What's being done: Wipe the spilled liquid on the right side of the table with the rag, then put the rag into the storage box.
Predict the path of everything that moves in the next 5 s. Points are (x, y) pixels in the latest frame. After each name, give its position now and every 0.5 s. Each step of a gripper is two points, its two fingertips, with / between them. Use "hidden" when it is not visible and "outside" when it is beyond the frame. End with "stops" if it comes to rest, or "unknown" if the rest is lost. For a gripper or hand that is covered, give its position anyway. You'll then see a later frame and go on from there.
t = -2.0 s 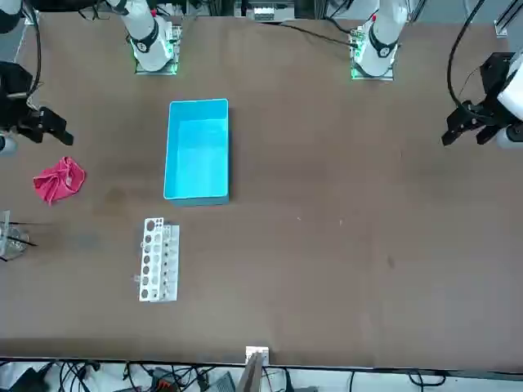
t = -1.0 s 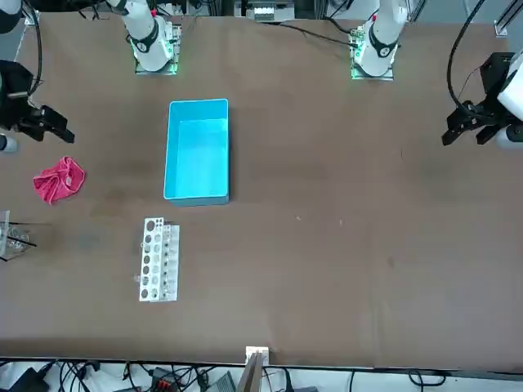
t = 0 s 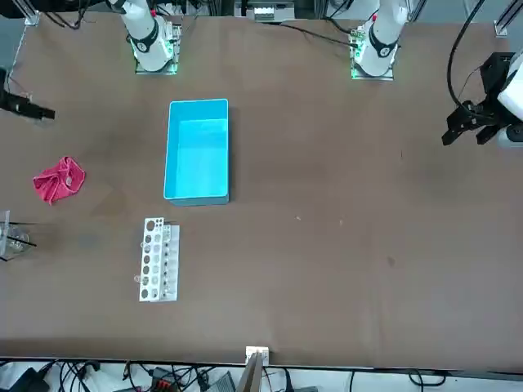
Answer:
pink rag: (60, 180) (60, 180) (60, 180) (60, 180) (60, 180) (60, 180) (60, 180) (60, 180) (60, 180) (62, 180) (75, 186)
left gripper: (54, 117)/(41, 118) (55, 156)/(44, 162) (54, 175)/(43, 184) (51, 185)/(41, 194) (47, 195)/(39, 202) (44, 189)/(36, 195) (42, 179)/(35, 185) (41, 179)/(36, 183) (40, 178)/(37, 180) (60, 187)/(57, 189) (92, 200)/(88, 203)

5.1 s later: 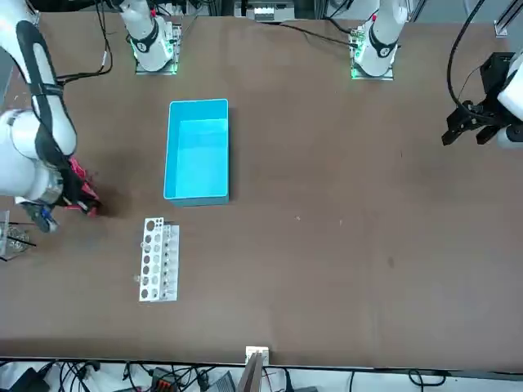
pink rag: (79, 188) (110, 195) (119, 193) (131, 185) (136, 182) (141, 181) (133, 185) (116, 194) (85, 201) (56, 201) (53, 201)
left gripper: (101, 204)/(97, 207) (136, 204)/(133, 207) (141, 177)/(137, 180) (145, 160)/(144, 163) (143, 159)/(141, 163) (127, 164)/(125, 167) (105, 185)/(103, 188) (77, 203)/(76, 207) (38, 205)/(36, 209) (15, 200)/(13, 203) outside

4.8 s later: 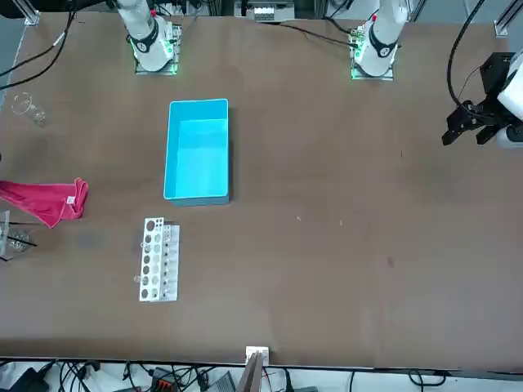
pink rag: (47, 200) (58, 202) (74, 208) (96, 217) (112, 205) (123, 186) (132, 180) (126, 175) (118, 169) (98, 162) (89, 163)
left gripper: outside (60, 202)/(58, 205) (86, 207)/(84, 210) (134, 207)/(132, 211) (142, 181)/(141, 184) (137, 149)/(135, 153) (134, 136)/(133, 140) (112, 127)/(110, 131) (84, 124)/(83, 128) (51, 134)/(49, 138) (41, 162)/(40, 165)

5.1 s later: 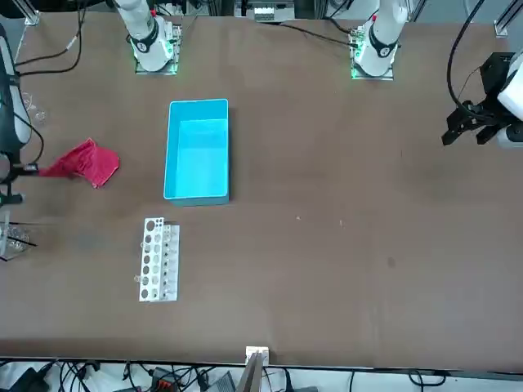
pink rag: (87, 163) (94, 168) (100, 174) (107, 180) (114, 186) (127, 165) (144, 136) (164, 140) (186, 156) (202, 168) (202, 168)
left gripper: (40, 170)/(39, 173) (63, 184)/(62, 188) (80, 191)/(80, 194) (82, 173)/(81, 176) (84, 155)/(82, 159) (100, 125)/(98, 129) (122, 90)/(120, 94) (138, 89)/(135, 93) (151, 99)/(147, 103) (149, 112)/(138, 116) (108, 135)/(76, 138)

